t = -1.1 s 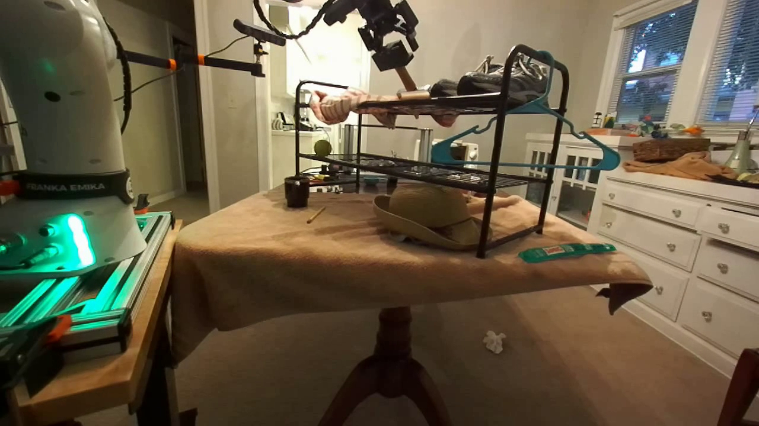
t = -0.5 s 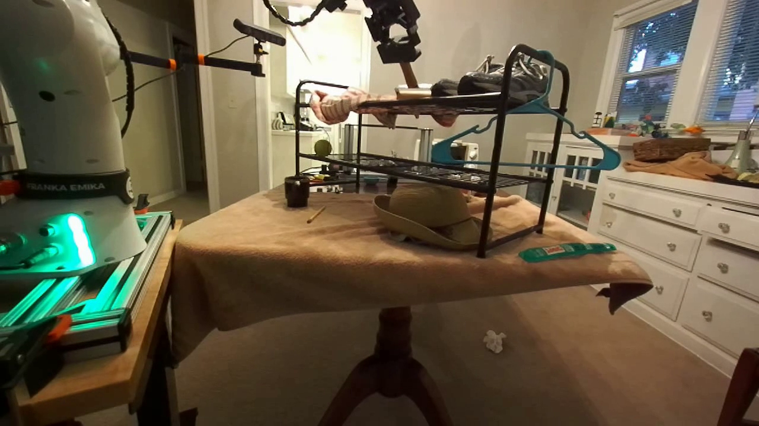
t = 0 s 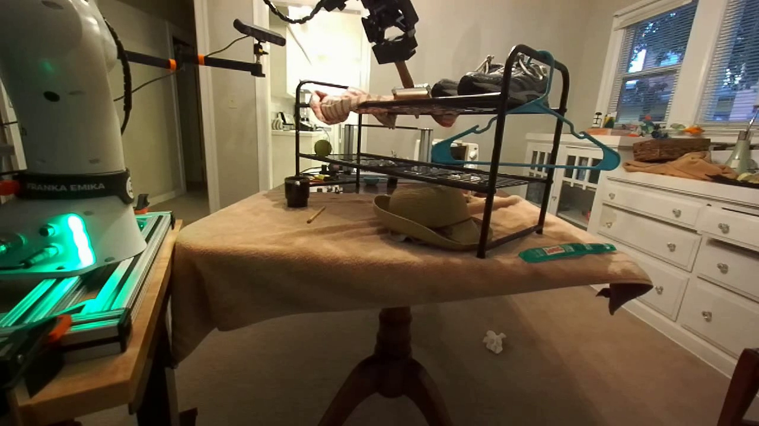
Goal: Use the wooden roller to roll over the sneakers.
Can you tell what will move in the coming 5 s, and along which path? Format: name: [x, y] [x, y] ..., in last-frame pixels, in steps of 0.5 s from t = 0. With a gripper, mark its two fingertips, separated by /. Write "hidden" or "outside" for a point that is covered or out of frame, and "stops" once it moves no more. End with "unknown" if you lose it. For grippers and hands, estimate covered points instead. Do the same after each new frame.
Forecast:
wooden roller with black grip: [402, 71] [395, 69] [396, 69] [357, 150] [324, 221] stops
yellow pencil: [315, 215] [315, 215] [315, 215] [305, 213] [296, 211] stops
gripper: [414, 48]/[390, 57] [408, 54]/[382, 56] [409, 51]/[383, 51] [408, 38]/[382, 35] [404, 43]/[378, 40] [400, 48]/[373, 48] [387, 44]/[358, 51] [370, 33]/[341, 39] [377, 28]/[349, 36] [415, 4]/[390, 20] outside/[402, 19]

